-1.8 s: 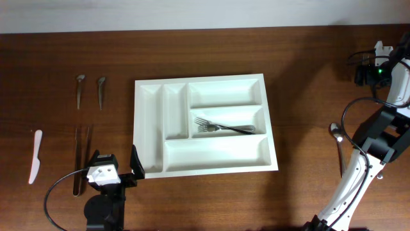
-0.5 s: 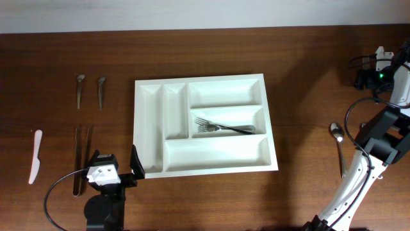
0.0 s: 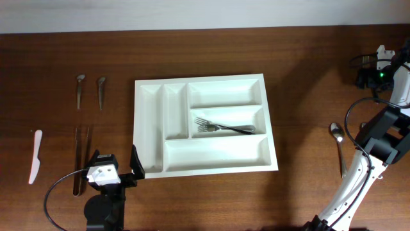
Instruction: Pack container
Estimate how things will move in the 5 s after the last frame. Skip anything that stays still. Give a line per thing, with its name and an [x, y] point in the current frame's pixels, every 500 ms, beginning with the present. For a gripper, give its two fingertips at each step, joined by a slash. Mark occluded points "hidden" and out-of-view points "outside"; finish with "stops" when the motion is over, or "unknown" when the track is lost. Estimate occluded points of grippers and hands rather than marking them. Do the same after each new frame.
metal fork: [371, 78] [371, 78] [371, 78] [371, 78] [371, 78] [373, 78] [370, 71] [368, 64] [316, 55] [265, 46] [223, 58]
robot's right gripper: [357, 82]/[384, 84] [356, 83]/[383, 85] [356, 84]/[382, 86] [359, 84]/[378, 86] [369, 85]/[377, 86] [374, 86]/[375, 86] [374, 87]/[374, 87] [363, 69]/[363, 69] [323, 54]/[324, 54] [267, 53]/[267, 53] [227, 63]/[227, 63]

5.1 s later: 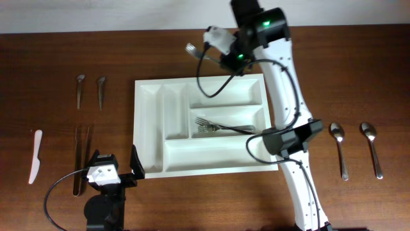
metal fork: [214, 60] [191, 87] [210, 112] [229, 113] [232, 120] [233, 126] stops
robot's right gripper: [219, 66]/[220, 66] [200, 93]/[200, 92] [220, 113]/[220, 113] [236, 109]/[236, 109] [237, 121]/[238, 119] [236, 125]/[240, 116] [234, 85]/[252, 63] [296, 43]/[334, 27] [333, 103]/[375, 97] [339, 120]/[376, 117] [345, 135]/[379, 136]

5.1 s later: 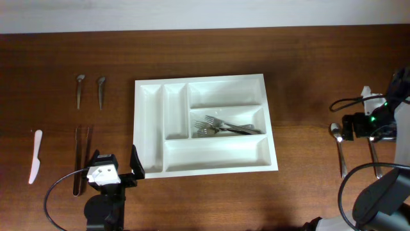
robot's right gripper: [343, 137]/[377, 138] [334, 142]/[365, 144] [332, 140]/[362, 141] [329, 144]/[358, 146] [336, 135]/[367, 137] [351, 134]/[389, 136] [342, 143]/[380, 147] [332, 142]/[372, 145] [332, 143]/[369, 148] [321, 146]/[356, 146] [319, 149]/[352, 149]

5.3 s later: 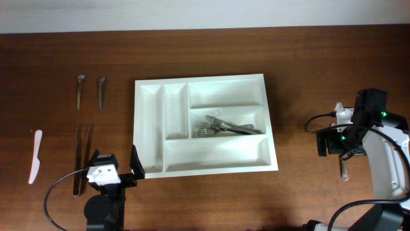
robot's right gripper: [319, 149]/[352, 149] [317, 150]/[349, 150] [310, 157]/[340, 158] [312, 157]/[342, 158] [326, 147]/[356, 148] [322, 151]/[350, 151] [327, 149]/[355, 150] [328, 149]/[356, 149] [328, 152]/[356, 153] [325, 151]/[354, 150] [326, 151]/[354, 150]

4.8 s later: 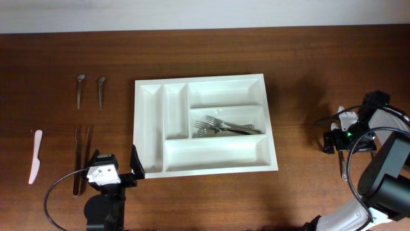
large metal spoon: [340, 150] [340, 150] [340, 150] [341, 150] [338, 146] [326, 126] [317, 106] [322, 103] stops
robot's right gripper: [325, 151]/[354, 150] [329, 151]/[351, 151] [340, 152]/[346, 152] [341, 151]/[343, 151] [340, 150]/[340, 150] [334, 120]/[335, 120] [296, 83]/[297, 82] [310, 84]/[323, 79] [308, 91]/[332, 92] [307, 84]/[329, 89] [318, 87]/[339, 95]

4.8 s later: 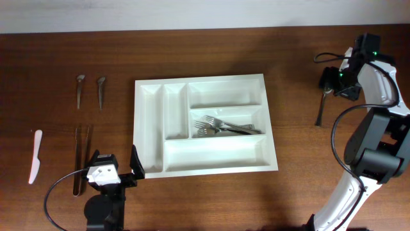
large metal spoon: [324, 101] [324, 101] [324, 101] [324, 101] [324, 101] [324, 101] [324, 101] [324, 101] [323, 102] [323, 99] [324, 89]
robot's right gripper: [319, 85]/[340, 93] [316, 91]/[336, 99] [317, 92]/[336, 99] [317, 93]/[337, 100] [315, 98]/[334, 104] [319, 99]/[332, 103] [315, 99]/[330, 102] [316, 100]/[331, 103] [317, 101]/[327, 103] [321, 101]/[322, 101] [322, 102]/[322, 102]

